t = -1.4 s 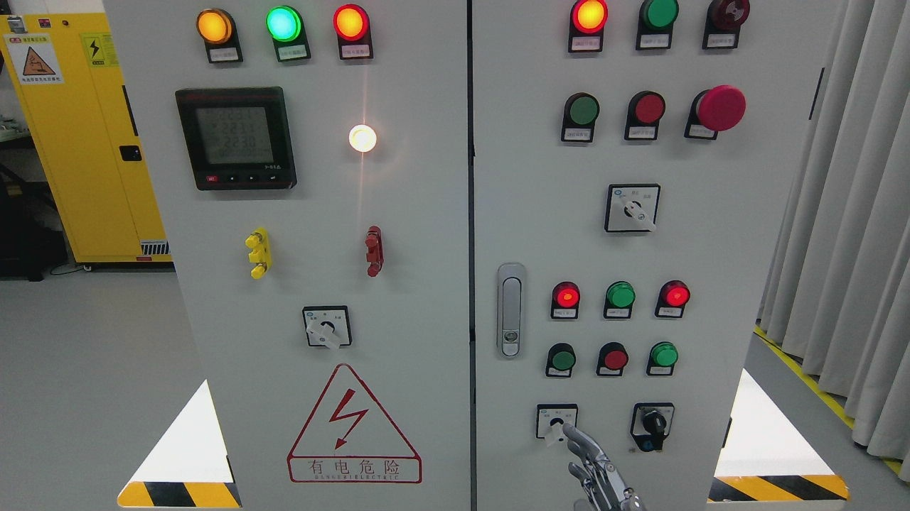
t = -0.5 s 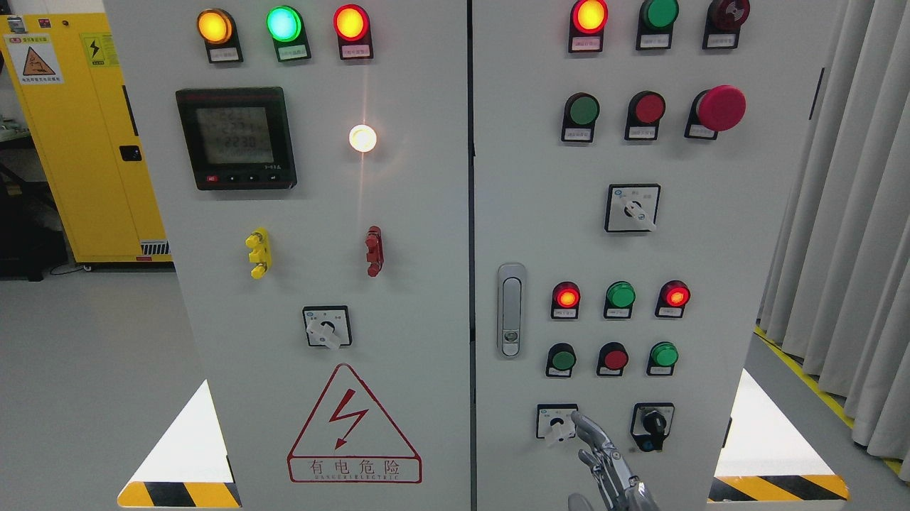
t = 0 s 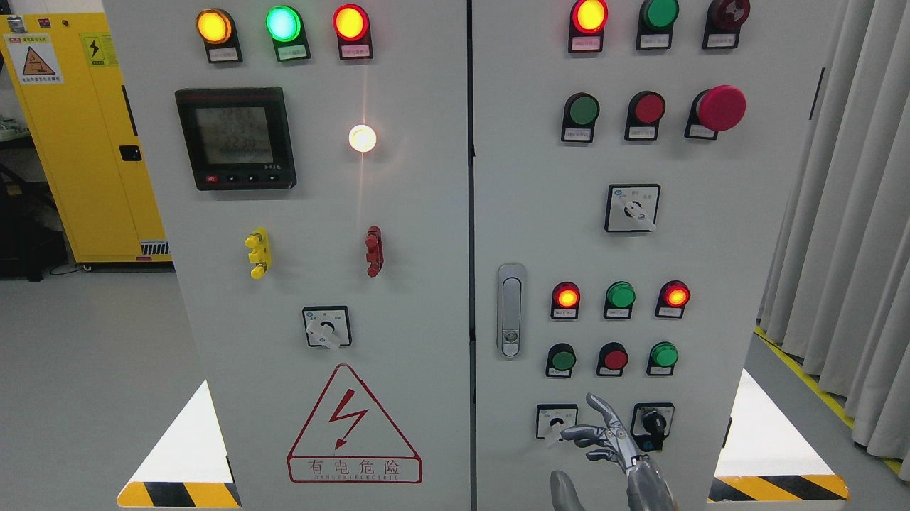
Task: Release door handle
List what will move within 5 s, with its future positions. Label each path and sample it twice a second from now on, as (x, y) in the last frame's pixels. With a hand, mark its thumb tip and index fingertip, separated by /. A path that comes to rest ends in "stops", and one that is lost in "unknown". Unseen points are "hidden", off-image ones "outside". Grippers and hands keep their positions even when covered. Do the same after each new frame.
grey robot hand: (557, 474)/(589, 396) (538, 458)/(567, 379) (519, 442)/(545, 362) (499, 426)/(523, 345) (493, 420)/(512, 336) (493, 417)/(511, 336) stops

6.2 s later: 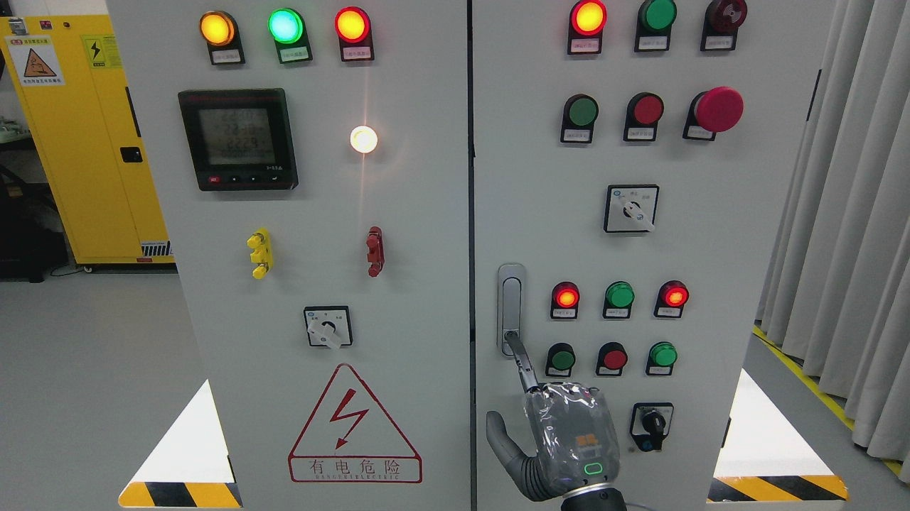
grey robot hand: (493, 414)/(509, 335) (494, 415)/(509, 335) (493, 418)/(508, 339) (490, 421)/(507, 344) (489, 424)/(506, 346) (490, 424)/(506, 346) (491, 422)/(507, 346) (493, 421)/(509, 346) (498, 417)/(515, 361) (506, 411)/(522, 399) (490, 409)/(530, 421)

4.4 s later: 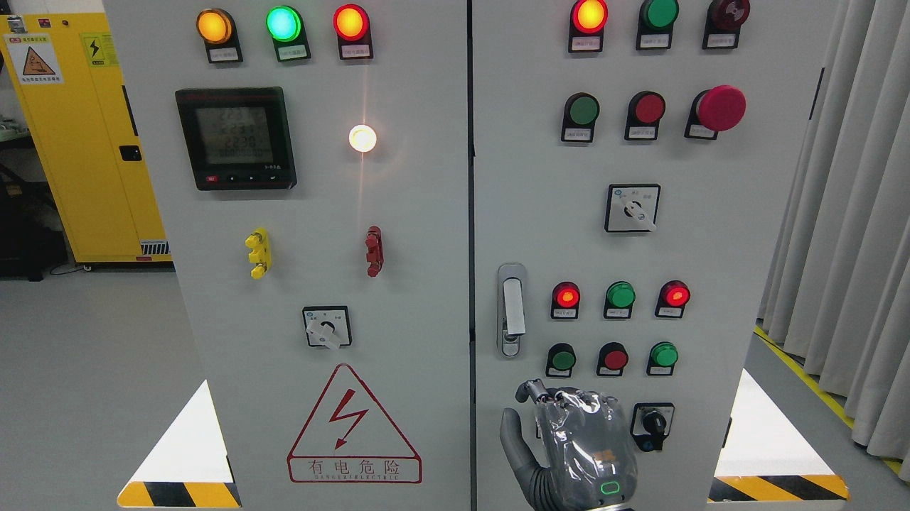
grey robot hand: (509, 412)/(520, 395) (493, 410)/(529, 417) (480, 398)/(532, 413) (477, 378)/(533, 391) (479, 358)/(534, 372) (481, 341)/(536, 357) (485, 335)/(538, 352) (489, 329)/(539, 348) (492, 328)/(540, 348) stops

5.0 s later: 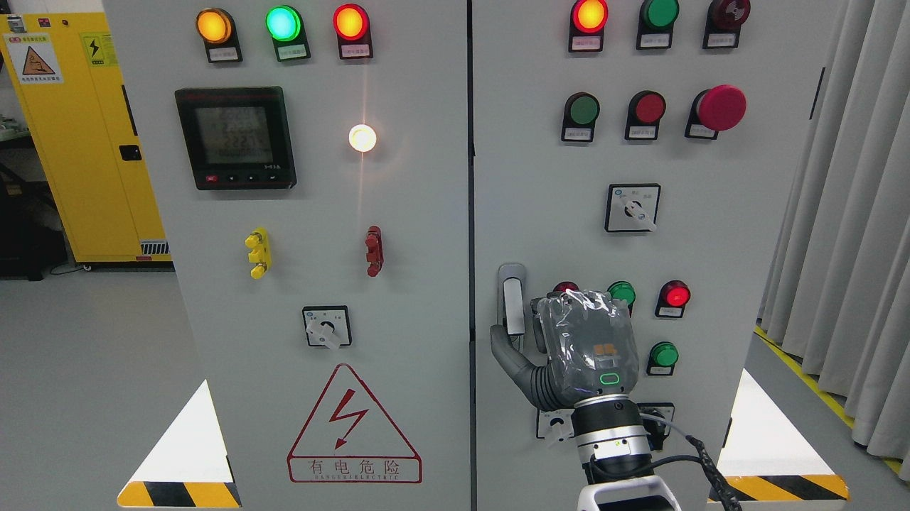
grey robot hand: (496, 328)/(542, 348) (498, 328)/(544, 348) (500, 327)/(546, 348) (503, 325)/(546, 348) (506, 323)/(547, 348) (508, 321)/(548, 347) (511, 319)/(550, 346) (516, 319)/(554, 346) (518, 318)/(556, 345) stops

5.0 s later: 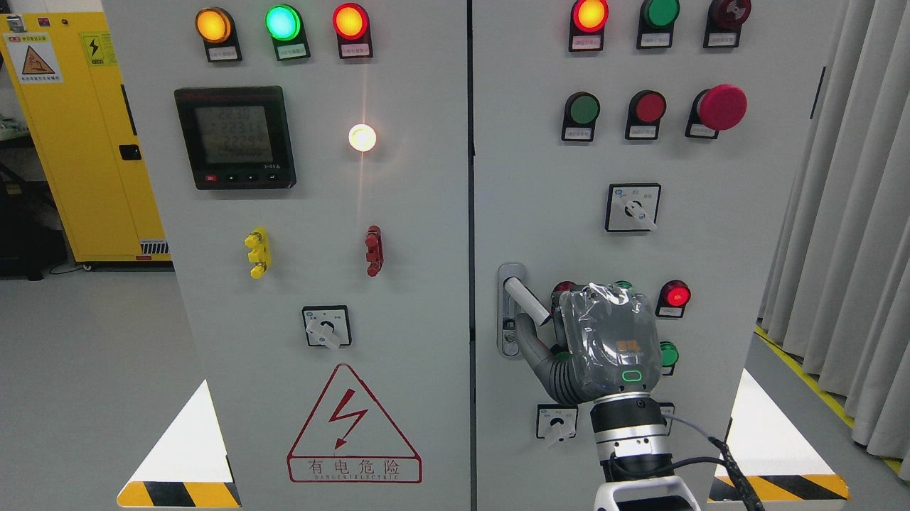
grey robot hand: (522, 317)/(562, 342) (525, 315)/(565, 341) (529, 314)/(569, 340) (532, 312)/(572, 337) (533, 310)/(573, 336) (533, 309)/(573, 335) (533, 308)/(575, 335) (535, 307)/(576, 334) (536, 305)/(577, 332) (537, 305)/(577, 332) (542, 326)/(580, 354)

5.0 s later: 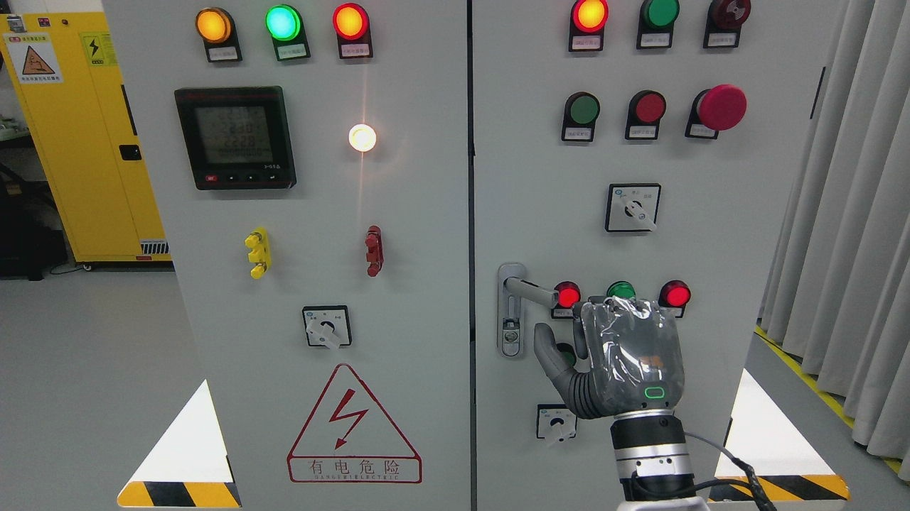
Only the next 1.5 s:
grey robot hand: (542, 326)/(580, 355) (546, 366)/(576, 369) (572, 371)/(597, 326) (593, 369)/(623, 292)

